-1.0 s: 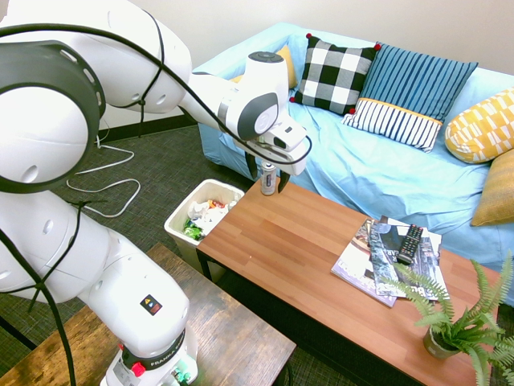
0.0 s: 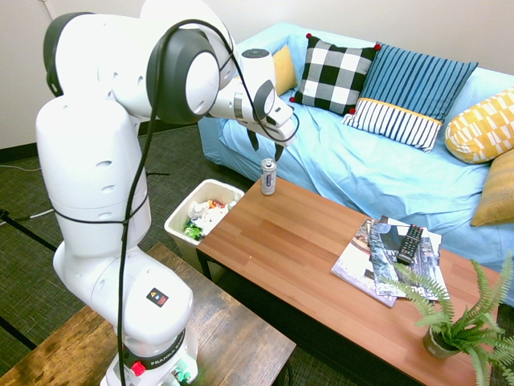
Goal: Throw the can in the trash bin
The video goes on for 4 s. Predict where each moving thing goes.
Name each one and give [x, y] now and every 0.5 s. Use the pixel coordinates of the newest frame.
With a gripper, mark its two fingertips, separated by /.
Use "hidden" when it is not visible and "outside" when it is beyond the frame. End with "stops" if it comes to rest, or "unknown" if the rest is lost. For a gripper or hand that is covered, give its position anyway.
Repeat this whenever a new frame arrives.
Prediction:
silver drink can: [268, 177] [268, 177] [268, 177] [269, 178] [270, 178] [249, 174] [212, 166] [214, 194] [215, 198]
gripper: [277, 159]/[259, 149] [278, 162]/[261, 152] [279, 175]/[263, 166] [277, 180]/[262, 171] [276, 179]/[263, 171] [265, 167]/[257, 163] [213, 167]/[205, 165] [215, 192]/[208, 190] [217, 195]/[210, 192]

